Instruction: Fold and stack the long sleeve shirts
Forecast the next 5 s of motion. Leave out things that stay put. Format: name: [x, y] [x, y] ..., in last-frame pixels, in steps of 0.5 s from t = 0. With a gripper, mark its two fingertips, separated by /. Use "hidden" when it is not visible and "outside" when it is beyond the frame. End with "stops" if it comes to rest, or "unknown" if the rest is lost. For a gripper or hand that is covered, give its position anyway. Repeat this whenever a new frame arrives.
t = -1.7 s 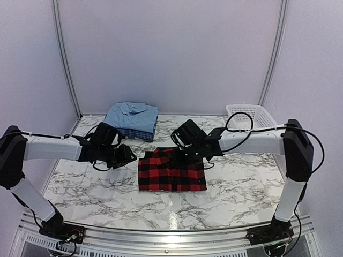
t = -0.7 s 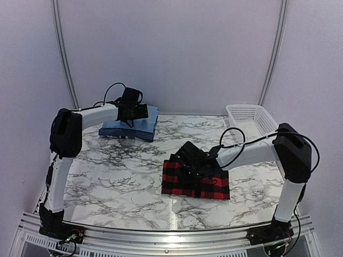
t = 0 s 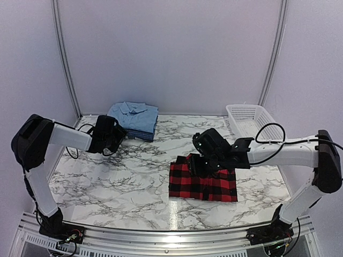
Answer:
light blue collared shirt: [131, 117] [131, 117] [131, 116] [129, 121] [126, 131] [125, 141] stops
dark blue checked shirt: [130, 125] [130, 124] [130, 124] [127, 129] [124, 139] [124, 149] stops
robot's left gripper: [118, 142]/[126, 131] [128, 141]/[130, 135] [130, 139]/[131, 136] [128, 138]/[128, 138] [122, 154]/[122, 154] [124, 170]/[127, 164] [150, 159]/[158, 155] [167, 172]/[177, 171] [170, 177]/[180, 176] [176, 179]/[180, 179] [179, 177]/[179, 177]
robot's right gripper: [189, 166]/[202, 163] [192, 156]/[206, 154] [194, 156]/[207, 154] [195, 157]/[208, 155] [199, 161]/[212, 159] [209, 164]/[222, 163] [228, 167]/[241, 169] [230, 173]/[242, 176] [227, 177]/[237, 179] [227, 178]/[230, 179] [227, 166]/[227, 166]

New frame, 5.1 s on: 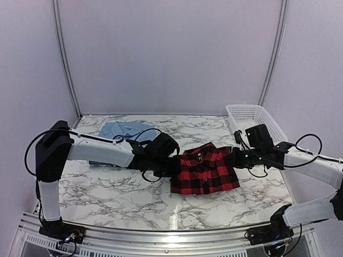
red and black plaid shirt: [204, 171] [174, 147] [142, 133] [123, 134] [122, 137] [123, 138] [123, 138] [123, 138] [117, 139] [101, 137] [89, 135]
light blue collared shirt: [125, 141] [125, 141] [125, 141] [125, 141] [125, 141] [125, 141] [125, 141] [125, 141] [119, 142] [102, 141] [90, 139]
dark blue checked shirt: [124, 149] [124, 149] [124, 149] [124, 149] [124, 149] [124, 149] [124, 149] [124, 149] [118, 150] [102, 148] [89, 146]
robot's left gripper: [179, 172]/[179, 172] [164, 143]/[164, 143] [115, 121]/[115, 121] [99, 128]/[99, 128] [90, 134]/[105, 128] [104, 125]/[123, 120] [154, 142]/[174, 143] [164, 145]/[182, 146] [150, 149]/[169, 150] [124, 149]/[142, 149] [116, 145]/[133, 144]
robot's right gripper: [225, 160]/[225, 160] [208, 138]/[208, 138] [160, 127]/[160, 127] [146, 128]/[146, 128] [140, 130]/[154, 134] [166, 126]/[184, 129] [194, 133]/[213, 136] [209, 141]/[229, 144] [211, 143]/[230, 146] [211, 146]/[230, 149] [211, 148]/[229, 151]

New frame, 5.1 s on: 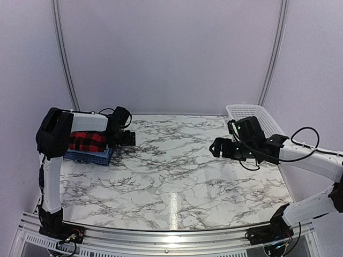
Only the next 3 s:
robot's left gripper: [115, 145]/[133, 143] [117, 142]/[134, 142] [130, 128]/[150, 129] [110, 132]/[130, 133] [91, 143]/[111, 143] [65, 148]/[85, 144] [56, 155]/[75, 150]
robot's right gripper: [211, 148]/[229, 151] [210, 149]/[229, 152] [213, 146]/[232, 148] [233, 129]/[252, 131] [238, 138]/[258, 139] [263, 147]/[282, 151] [253, 148]/[271, 149]

